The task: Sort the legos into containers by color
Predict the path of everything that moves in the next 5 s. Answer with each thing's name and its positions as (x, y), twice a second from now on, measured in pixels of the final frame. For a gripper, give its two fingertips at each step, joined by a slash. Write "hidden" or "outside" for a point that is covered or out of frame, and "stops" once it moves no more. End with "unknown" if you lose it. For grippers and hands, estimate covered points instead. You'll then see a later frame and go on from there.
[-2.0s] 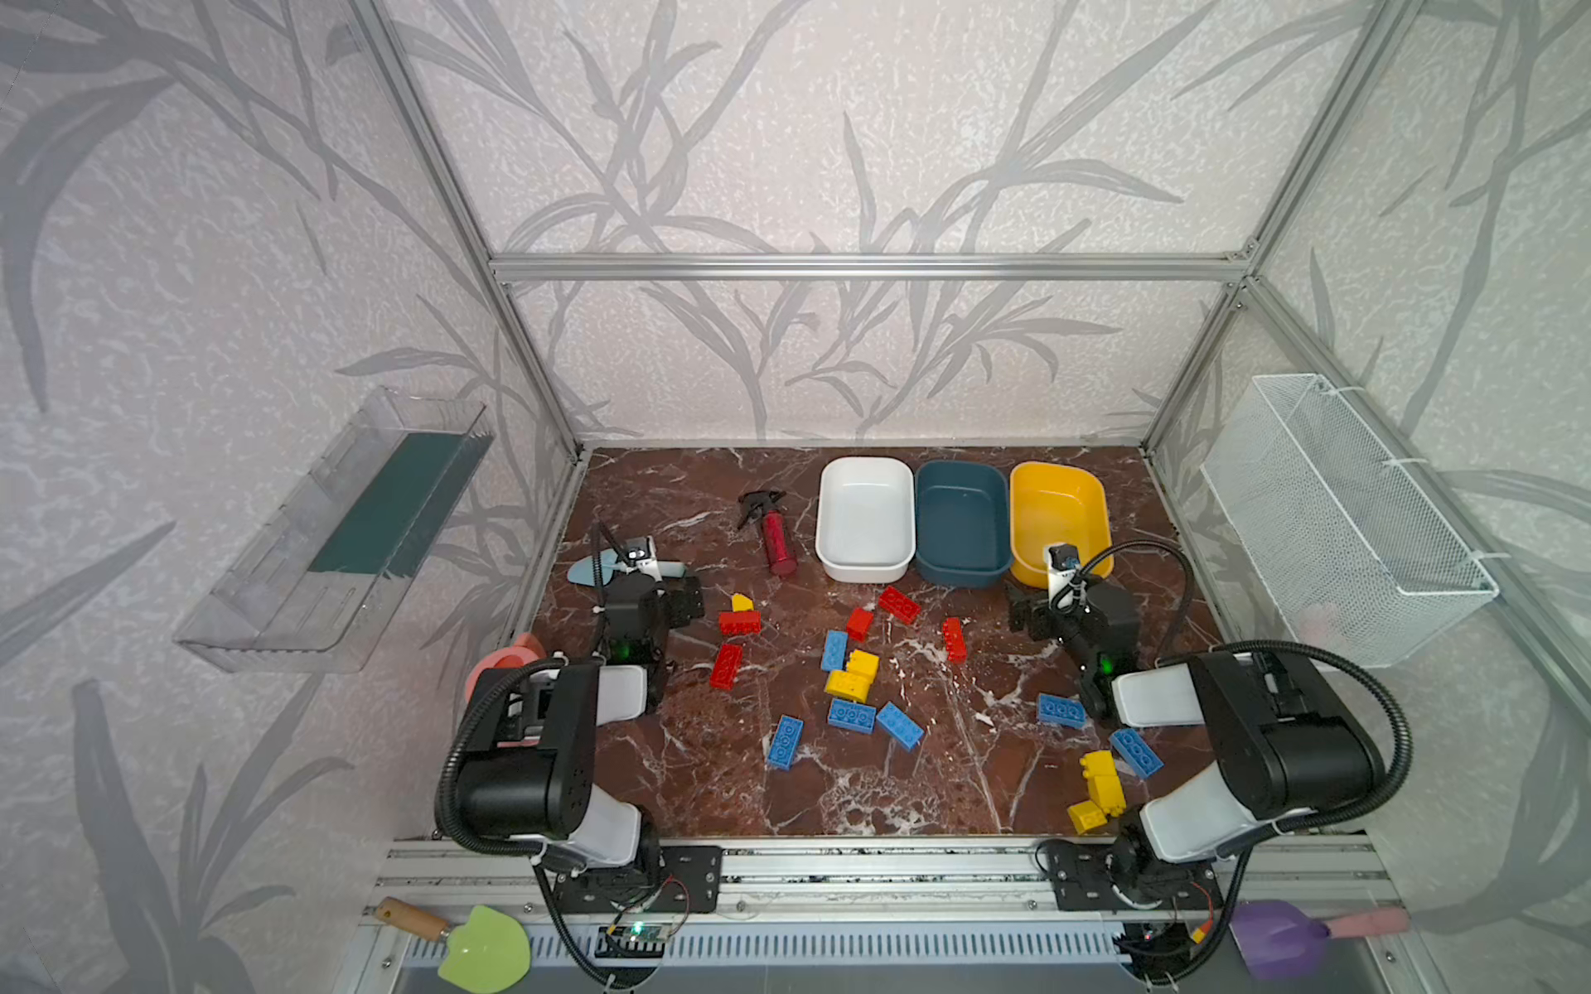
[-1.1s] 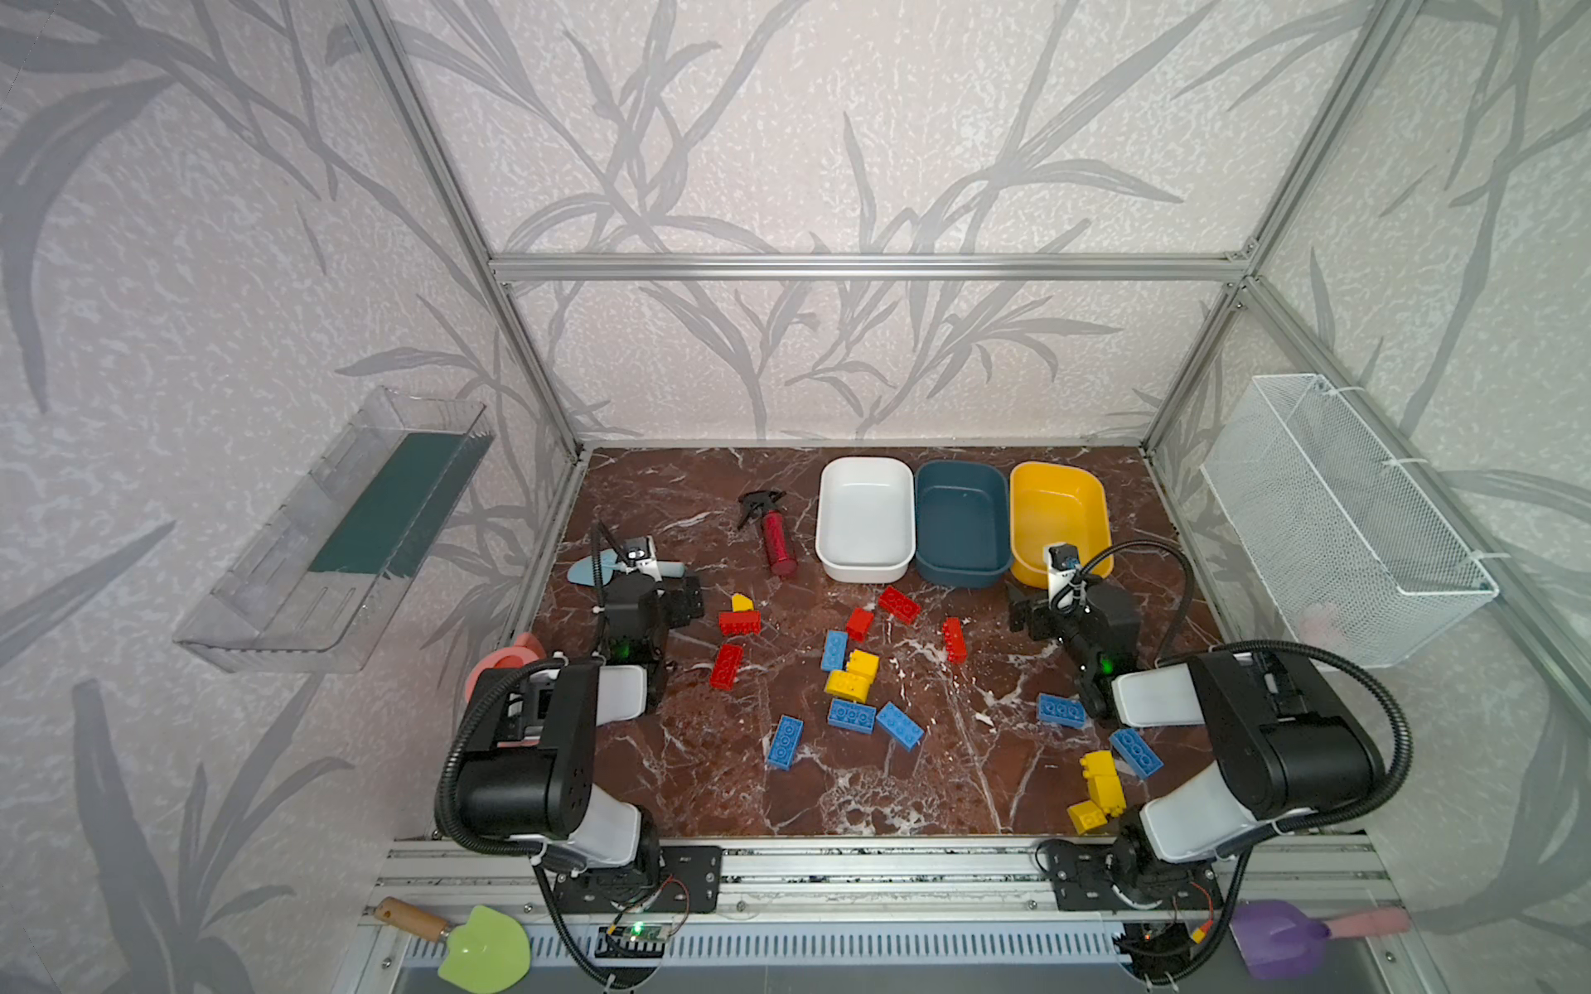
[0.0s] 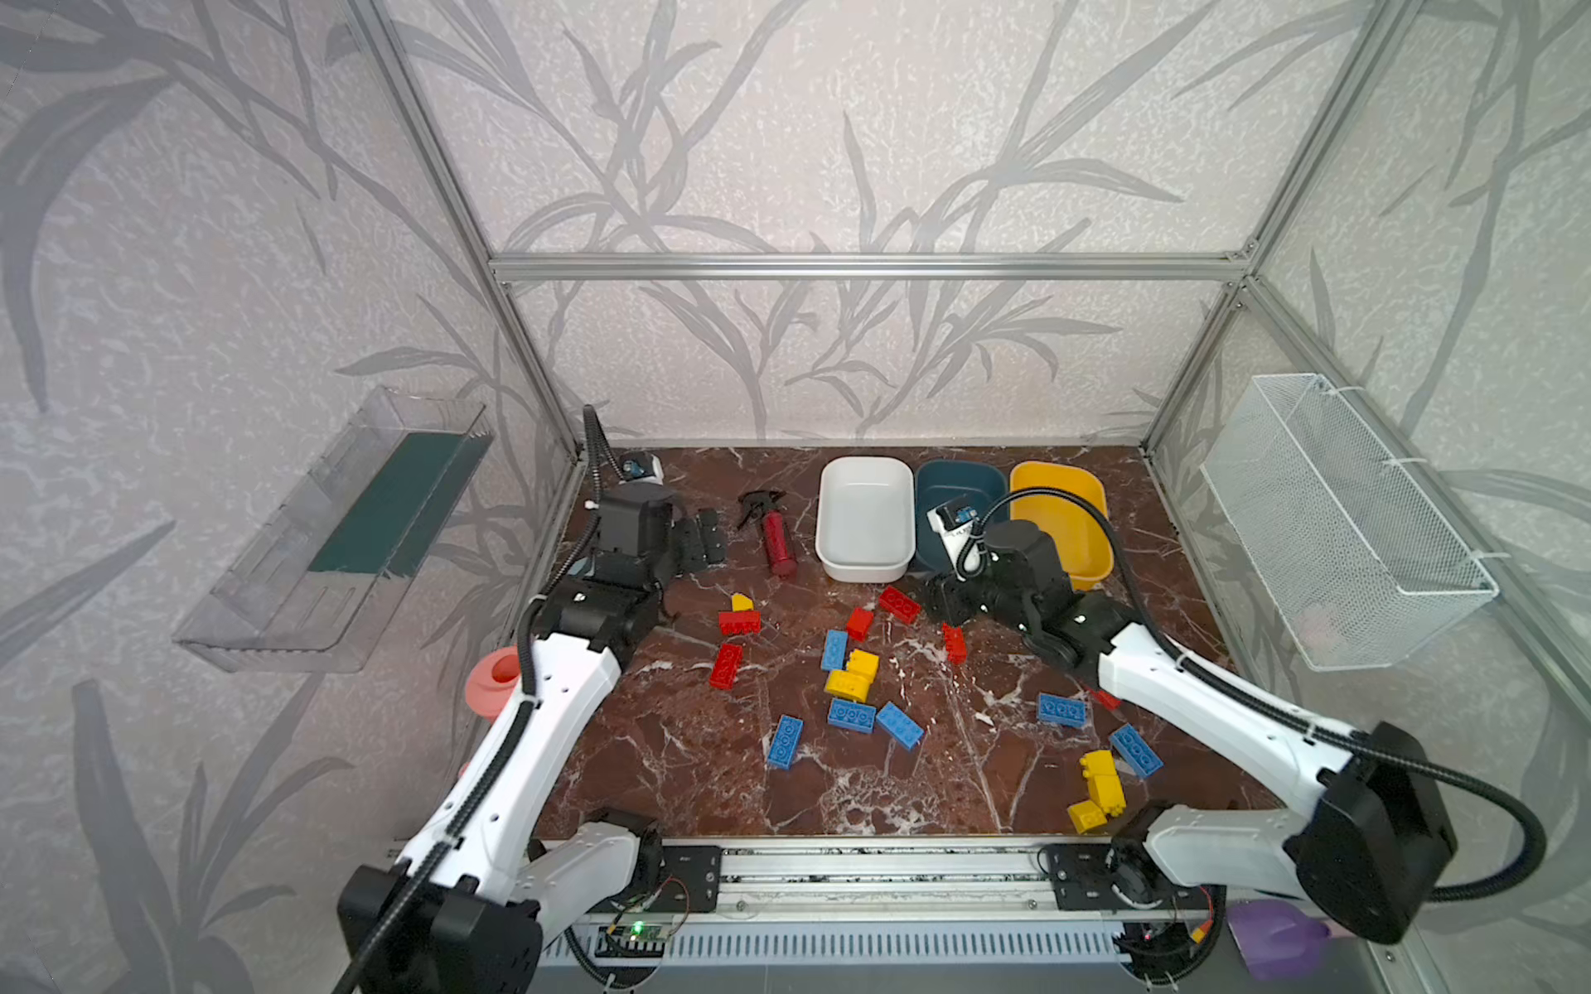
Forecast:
small red square brick: (860, 624) (860, 624) hidden hidden hidden (835, 554) hidden (845, 544) stops
robot's left gripper: (643, 530)/(712, 517) (652, 606)/(716, 593) (655, 615)/(717, 601) (655, 616)/(717, 602) (655, 616)/(717, 602) (654, 616)/(717, 602) (656, 620)/(718, 605) (659, 627)/(722, 612) (668, 622)/(733, 609) (698, 622)/(760, 613) (707, 628)/(763, 621)
robot's right gripper: (910, 576)/(951, 554) (859, 634)/(892, 611) (845, 630)/(871, 606) (846, 628)/(868, 606) (848, 632)/(864, 615) (832, 583)/(851, 566) (837, 508)/(858, 500) (835, 521)/(864, 511) (851, 529)/(892, 516) (901, 608)/(942, 596) (909, 606)/(950, 595)

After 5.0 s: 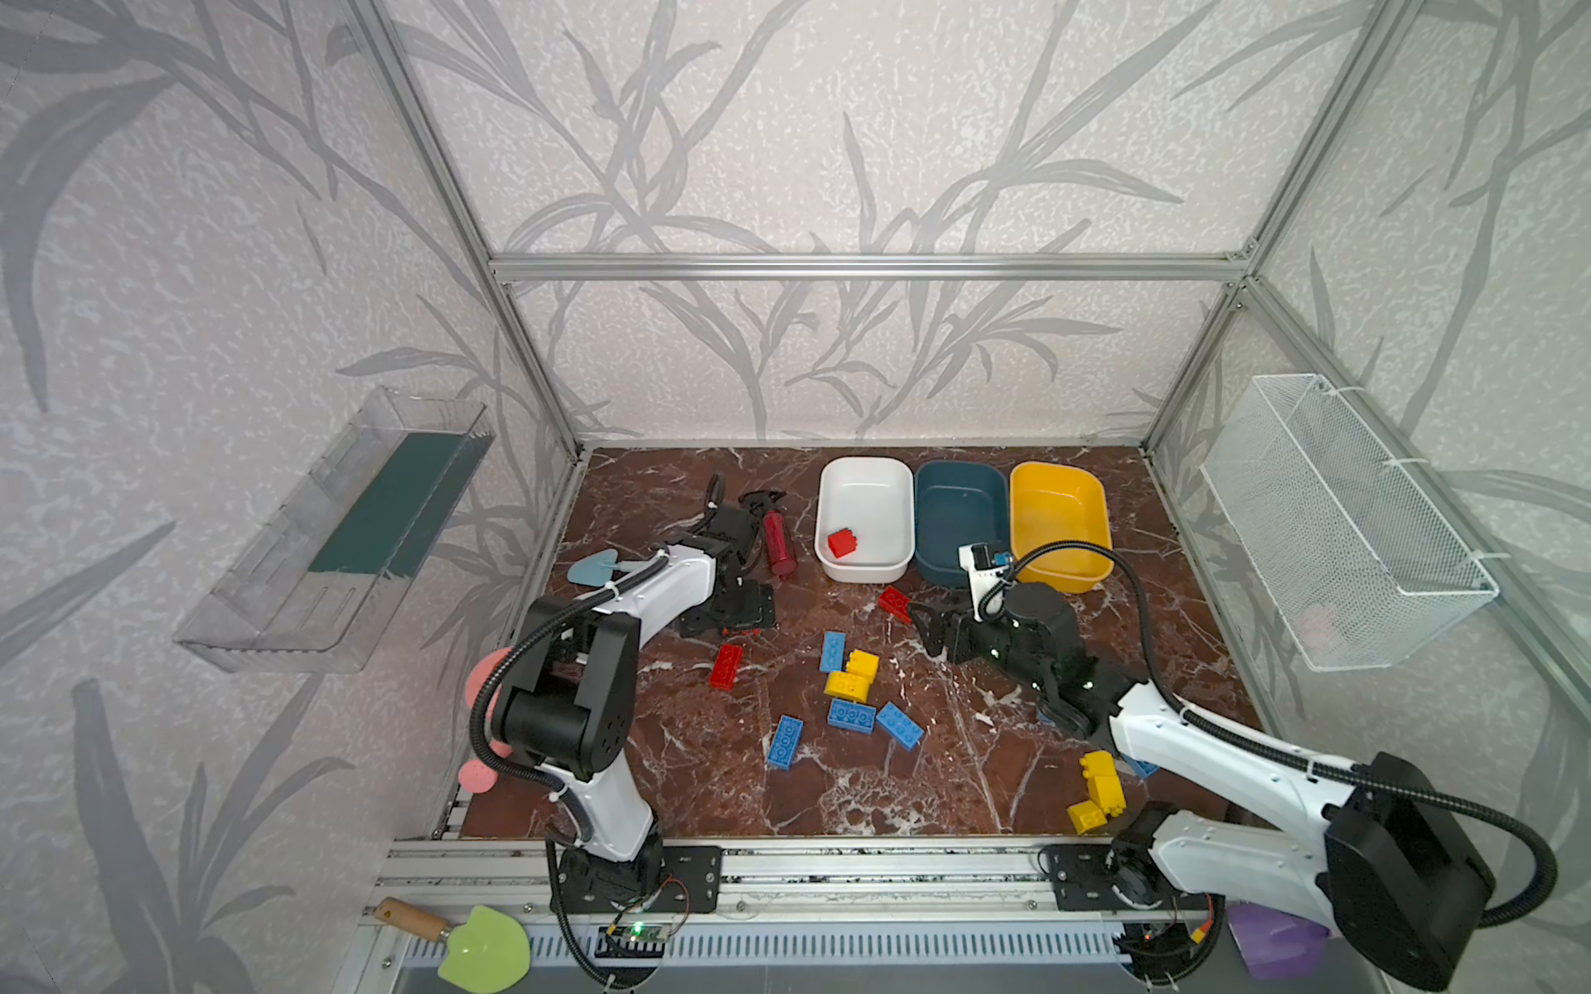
long red brick: (738, 624) (738, 624) (746, 619) hidden (843, 522) (858, 543) (874, 551) stops
robot's left gripper: (706, 629)/(763, 622) (719, 622)/(759, 618) (727, 616)/(764, 613) (760, 550)/(798, 549) (827, 513)/(862, 514) (836, 518)/(879, 519) (808, 512)/(861, 514) (733, 562)/(793, 567) (693, 605)/(754, 614) stops
robot's right gripper: (909, 606)/(950, 595) (908, 606)/(949, 595) (908, 608)/(950, 597) (909, 607)/(951, 596) (912, 605)/(955, 594) (912, 607)/(955, 595) (883, 605)/(924, 591) (869, 604)/(909, 587) (873, 607)/(912, 587) (876, 615)/(913, 596) (881, 613)/(899, 604)

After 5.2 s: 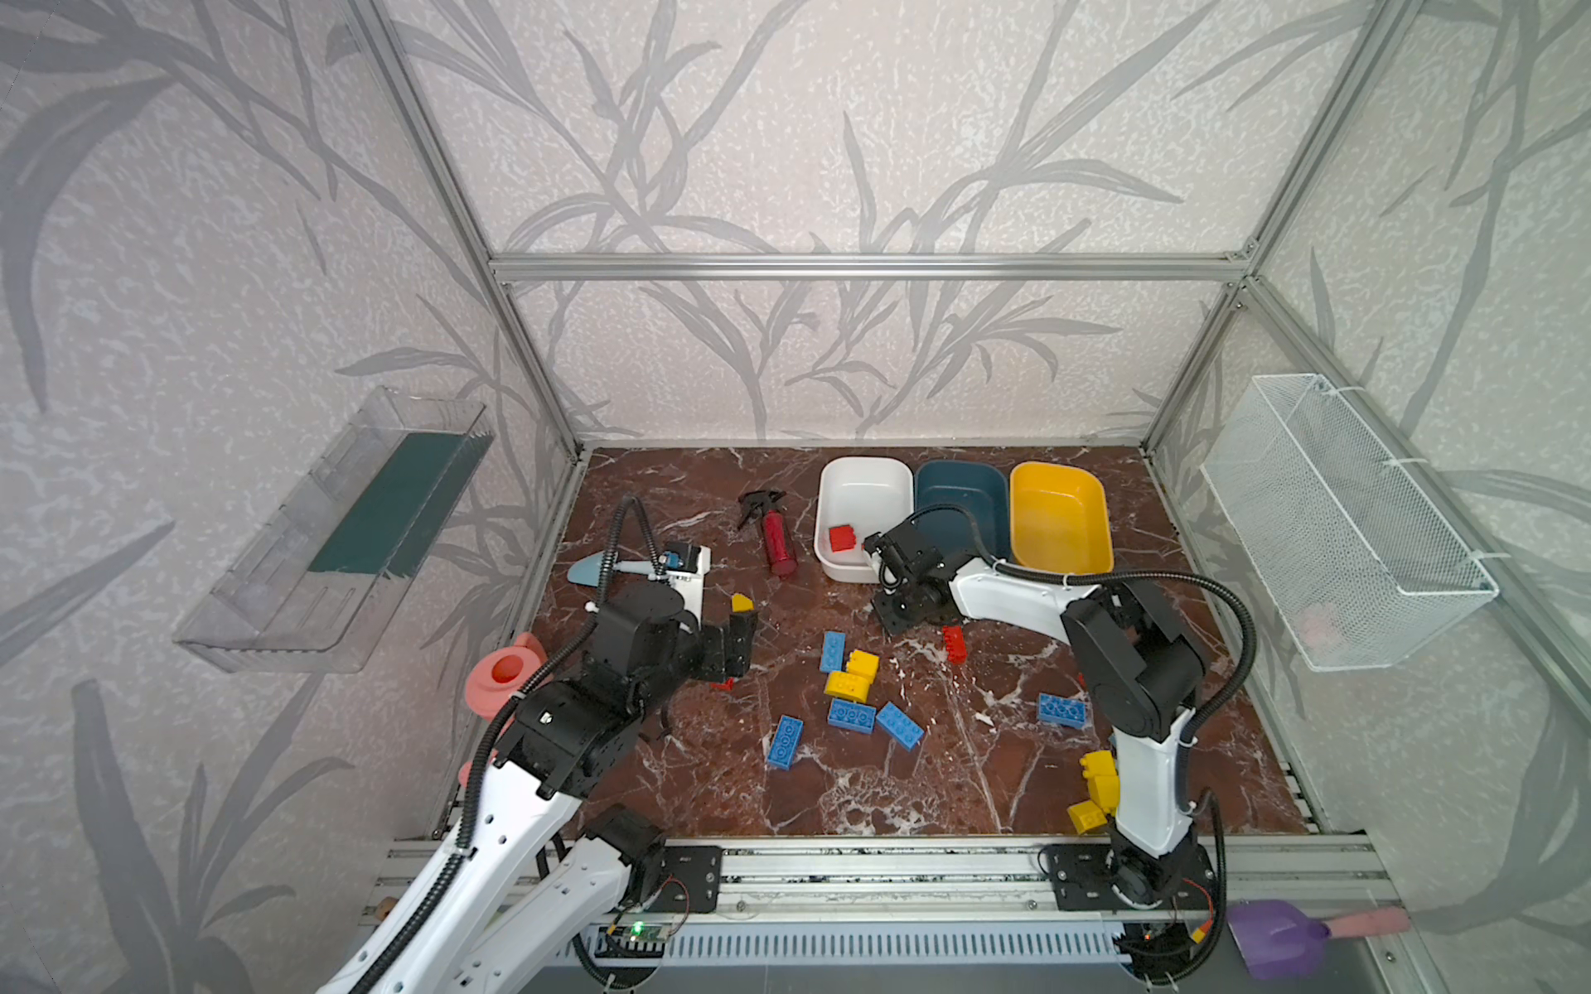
robot's left gripper: (696, 607)/(756, 617) (685, 609)/(747, 616) (692, 623)/(752, 632) (693, 638)/(752, 647) (698, 644)/(756, 648) (698, 662)/(750, 667) (704, 677)/(746, 678) (720, 678)/(739, 678) (729, 639)/(747, 638) (775, 534)/(793, 534) (823, 509)/(840, 509)
robot's right gripper: (880, 617)/(895, 609) (864, 599)/(880, 589) (844, 507)/(860, 501) (853, 525)/(868, 520) (852, 530)/(886, 521) (894, 602)/(928, 593) (906, 619)/(940, 609) stops

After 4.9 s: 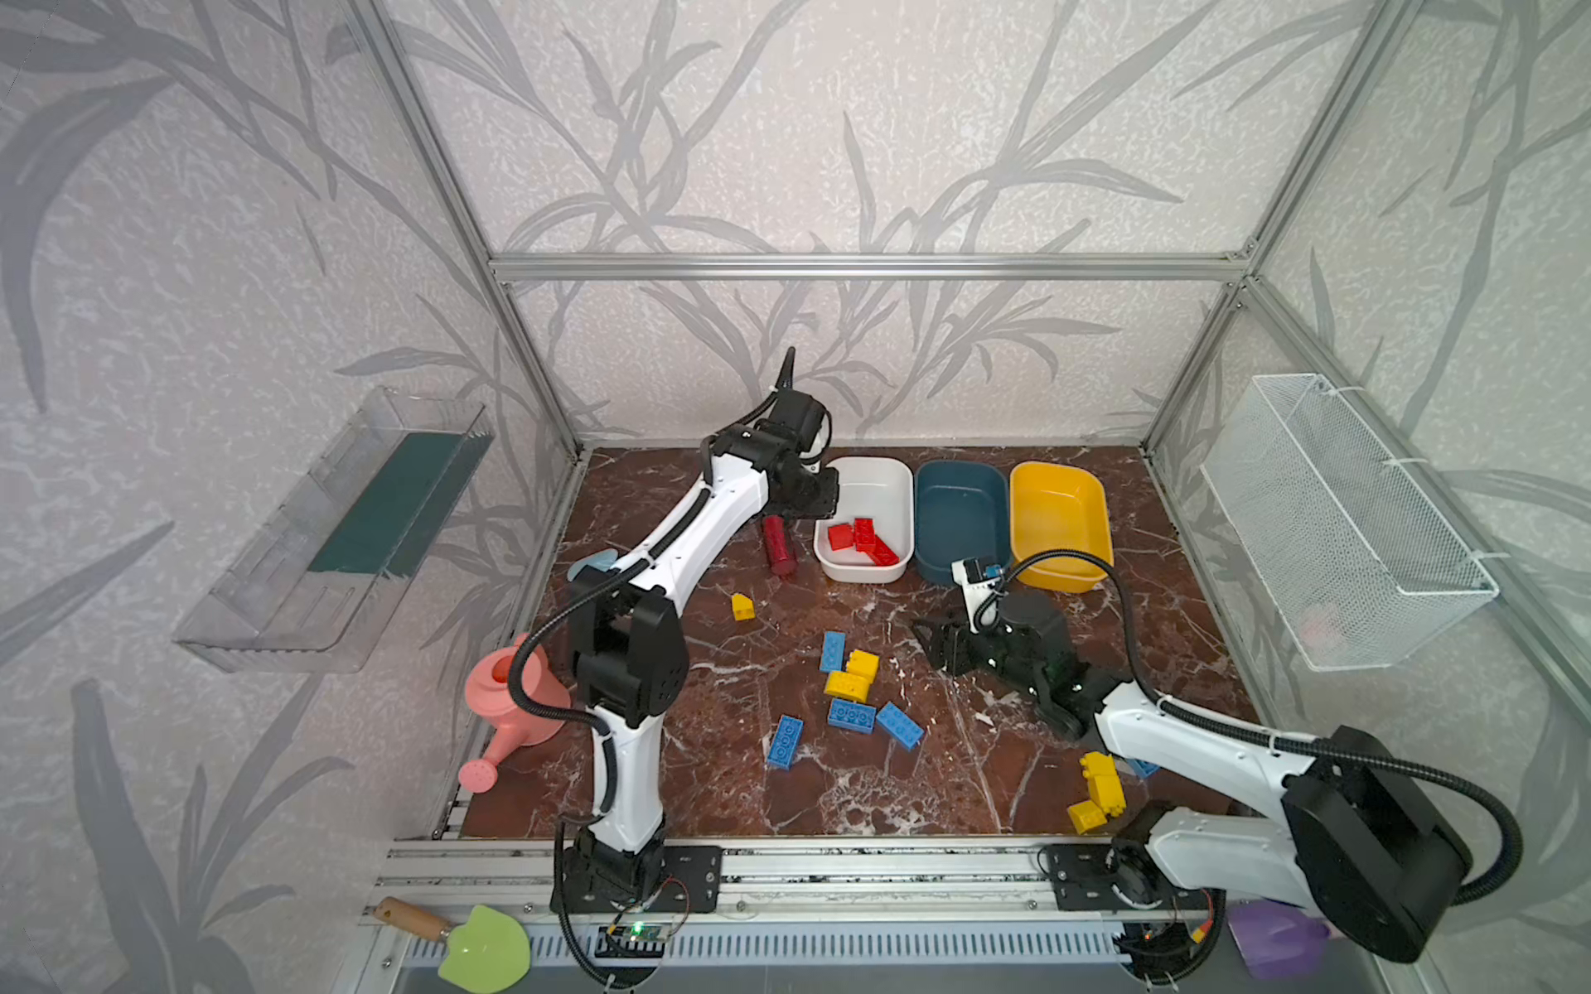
robot's left gripper: (817, 508)/(833, 508) (848, 511)/(863, 511) (842, 518)/(872, 518) (819, 515)/(855, 516) (767, 580)/(811, 582) (715, 636)/(774, 639) (715, 638)/(773, 640) (718, 644)/(775, 648) (704, 638)/(763, 641) stops
robot's right gripper: (909, 623)/(944, 612) (909, 623)/(943, 611) (913, 624)/(948, 612) (923, 615)/(962, 609) (930, 636)/(974, 626) (921, 647)/(967, 635) (928, 653)/(957, 646) (936, 653)/(950, 649) (911, 618)/(925, 614) (864, 553)/(877, 548) (856, 539)/(869, 536)

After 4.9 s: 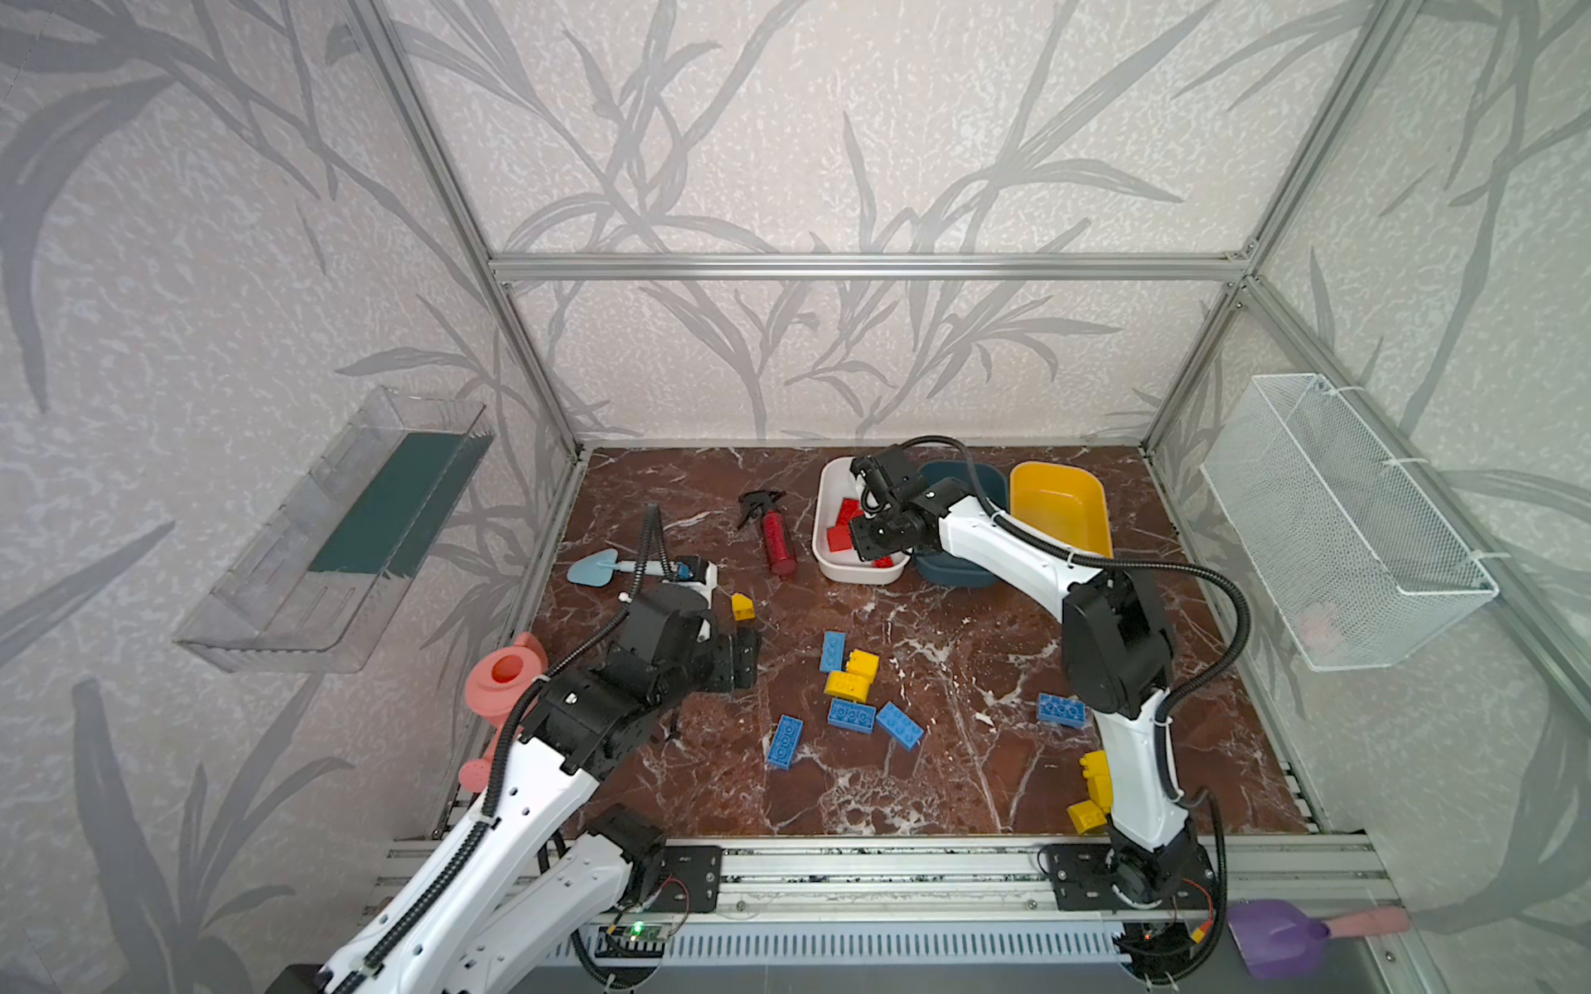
robot's left gripper: (699, 636)/(759, 638) (700, 637)/(759, 639) (690, 640)/(751, 641) (691, 630)/(755, 628) (697, 608)/(758, 604) (706, 609)/(760, 604) (724, 608)/(765, 606) (734, 610)/(758, 609) (738, 609)/(757, 608) (791, 547)/(810, 548) (868, 516)/(886, 517)
robot's right gripper: (855, 542)/(868, 538) (848, 532)/(876, 525) (854, 547)/(890, 536) (888, 590)/(933, 576) (903, 644)/(946, 632) (903, 633)/(945, 622) (904, 631)/(945, 620) (904, 630)/(946, 620) (904, 630)/(946, 620) (905, 630)/(946, 620) (929, 633)/(972, 620)

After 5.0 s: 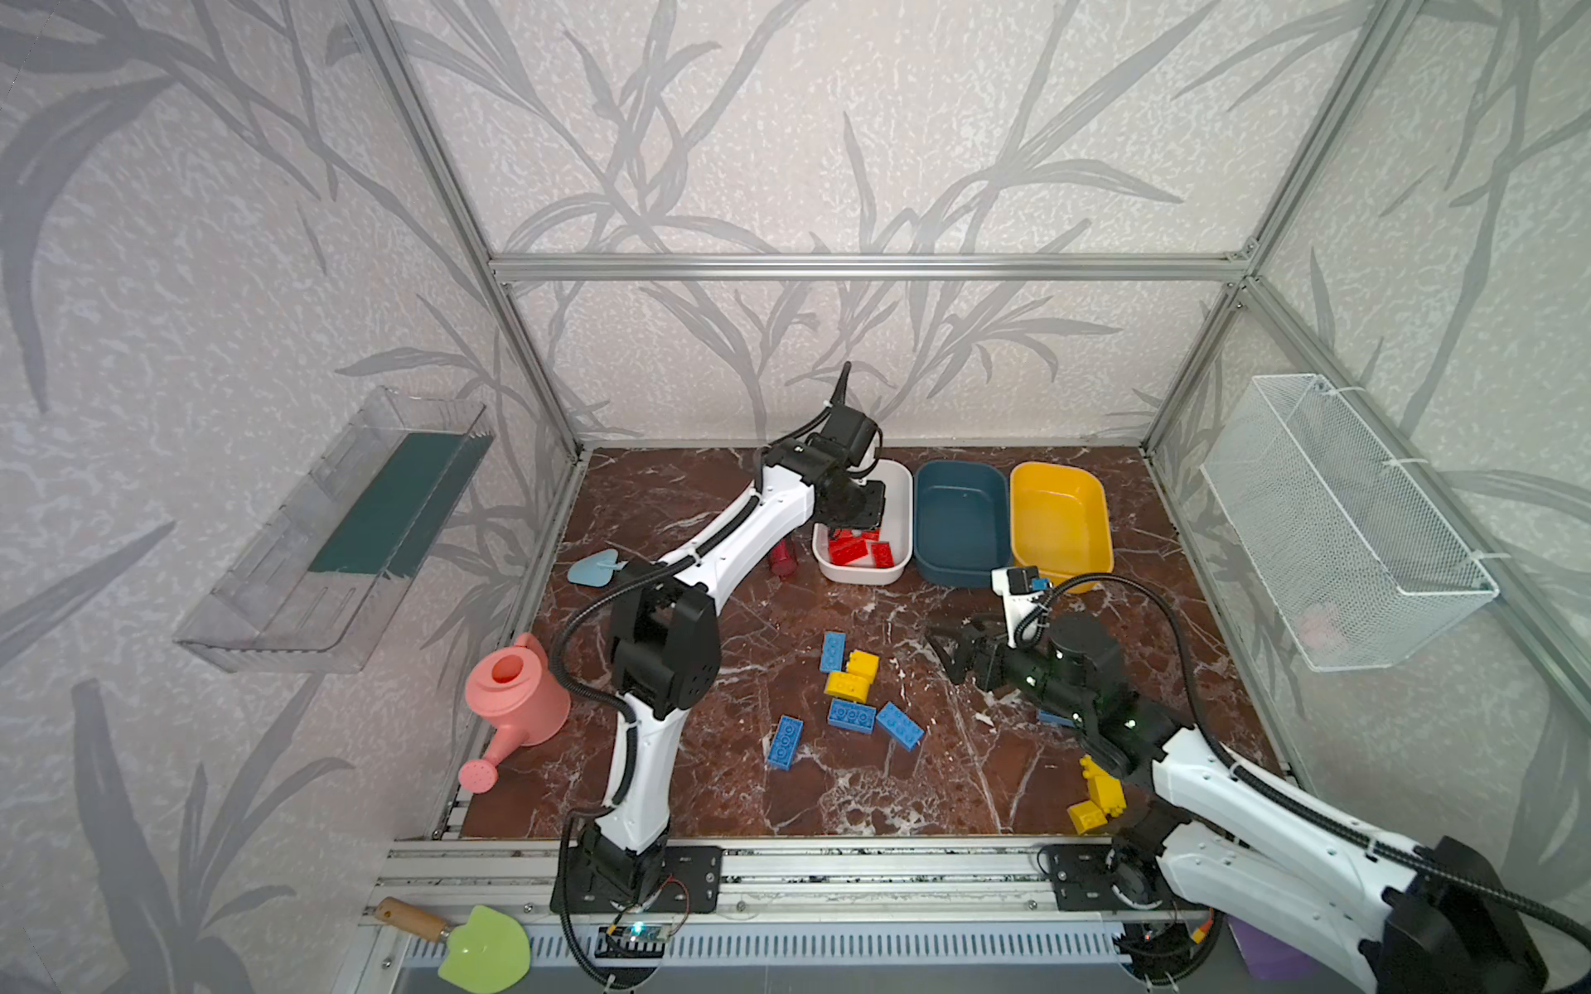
small yellow rounded brick: hidden (942, 519) (942, 550) stops
robot's left gripper: (862, 517)/(879, 518) (936, 512)/(952, 513) (933, 526)/(962, 528) (907, 494)/(953, 498) (789, 498)/(857, 502) (707, 600)/(776, 605) (691, 628)/(759, 632) stops
robot's right gripper: (926, 632)/(970, 619) (945, 651)/(993, 635) (947, 653)/(997, 637) (936, 662)/(984, 640) (884, 678)/(927, 646) (857, 670)/(895, 638) (856, 679)/(885, 653) (854, 670)/(879, 648) (853, 664)/(879, 642) stops

